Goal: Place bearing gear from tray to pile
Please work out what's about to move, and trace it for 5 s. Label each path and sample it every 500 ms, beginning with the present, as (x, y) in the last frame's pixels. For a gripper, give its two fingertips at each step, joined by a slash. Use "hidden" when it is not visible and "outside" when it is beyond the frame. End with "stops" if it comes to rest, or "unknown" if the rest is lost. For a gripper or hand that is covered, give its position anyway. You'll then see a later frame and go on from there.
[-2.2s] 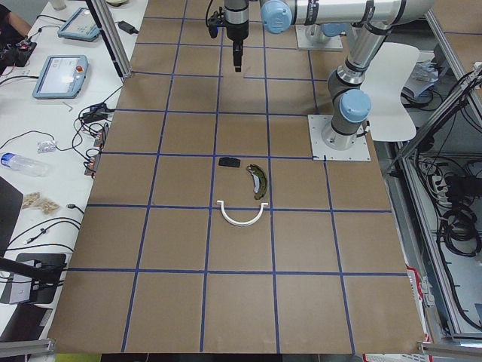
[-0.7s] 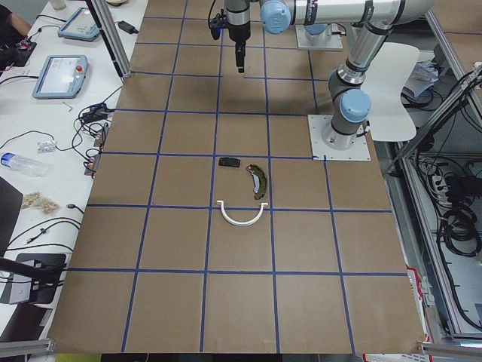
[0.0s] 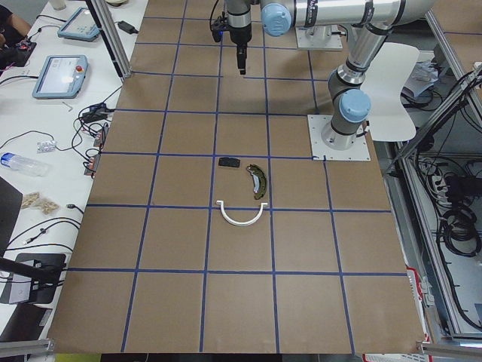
small black bearing gear: hidden hidden hidden hidden hidden hidden hidden hidden hidden (215, 34) (223, 61)
robot's right gripper: outside outside outside outside outside outside outside outside outside (215, 30)/(215, 27) (229, 73)/(229, 70)

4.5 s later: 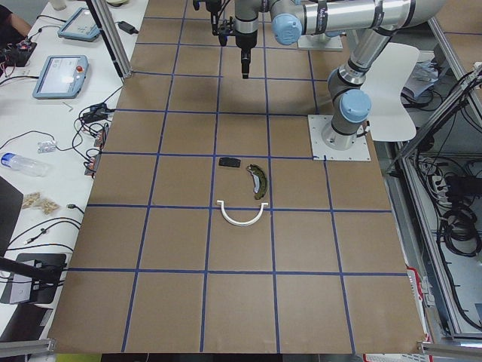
small black bearing gear: (215, 34) (224, 63) (232, 89) (232, 89) (232, 89) (232, 89) (232, 89) (232, 89) (232, 89) (232, 89) (228, 95)
robot's left gripper: (245, 79)/(246, 64) (245, 79)/(246, 64) (243, 82)/(243, 67) (239, 84)/(239, 69) (236, 80)/(238, 67) (232, 84)/(235, 72) (231, 90)/(234, 77) (233, 92)/(235, 82) (232, 94)/(235, 85) (233, 93)/(234, 88) (229, 90)/(230, 86)
robot's right gripper: (216, 33)/(215, 30) (230, 75)/(230, 72) (232, 83)/(230, 76) (217, 39)/(217, 29) outside outside outside outside outside outside outside

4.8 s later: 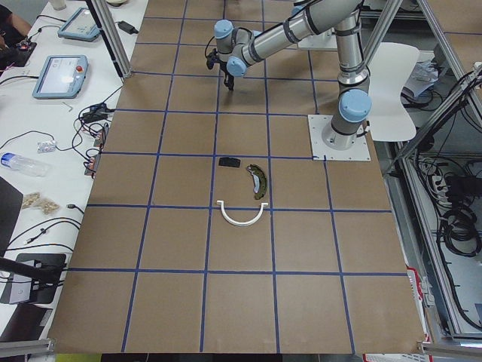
small black bearing gear: (230, 87) (224, 106) (218, 124) (215, 142) (220, 156) (225, 170) (230, 177) (232, 178) stops
robot's left gripper: (231, 90)/(232, 87) (221, 92)/(222, 88) (212, 114)/(213, 110) (221, 147)/(223, 143) (229, 170)/(231, 165) (233, 175)/(234, 170) (234, 179)/(235, 174) (232, 183)/(234, 171) (219, 174)/(224, 156) (212, 154)/(216, 137) (210, 120)/(213, 105)
robot's right gripper: outside outside outside outside outside outside (216, 9)/(214, 6) (220, 44)/(220, 41) (233, 79)/(233, 77) (239, 92)/(239, 86) (218, 57)/(220, 46)

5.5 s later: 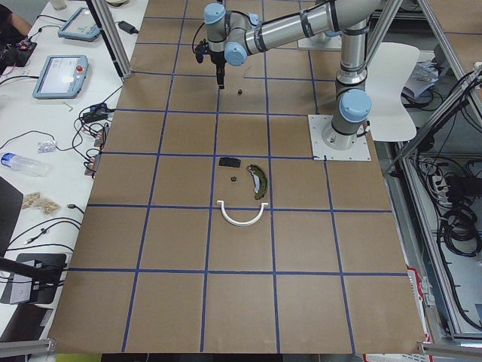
small black bearing gear: (240, 92) (240, 92) (240, 92) (240, 92) (240, 92) (239, 93) (230, 93) (223, 103) (219, 130) (222, 155) (231, 178)
robot's left gripper: (221, 90)/(222, 77) (231, 91)/(232, 79) (236, 98)/(236, 85) (238, 98)/(238, 86) (239, 99)/(240, 88) (241, 97)/(241, 90) (236, 94)/(236, 90) (222, 100)/(223, 97) (217, 130)/(218, 126) (231, 165)/(231, 160) (235, 178)/(235, 173)
robot's right gripper: (220, 11)/(222, 1) outside outside outside outside outside stops

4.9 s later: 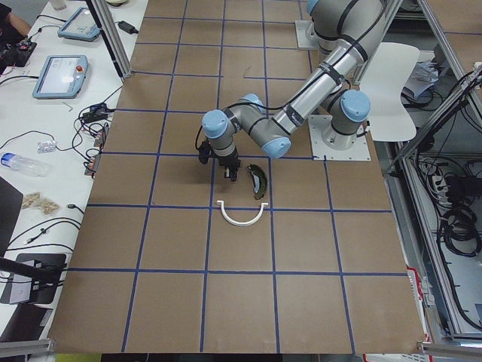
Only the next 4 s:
robot's left gripper: (235, 177)/(236, 172) (234, 183)/(235, 178) (235, 186)/(236, 181) (236, 189)/(237, 180) (230, 190)/(233, 171) (221, 161)/(223, 143) (221, 112)/(223, 95) (234, 77)/(237, 62) (241, 67)/(244, 51)

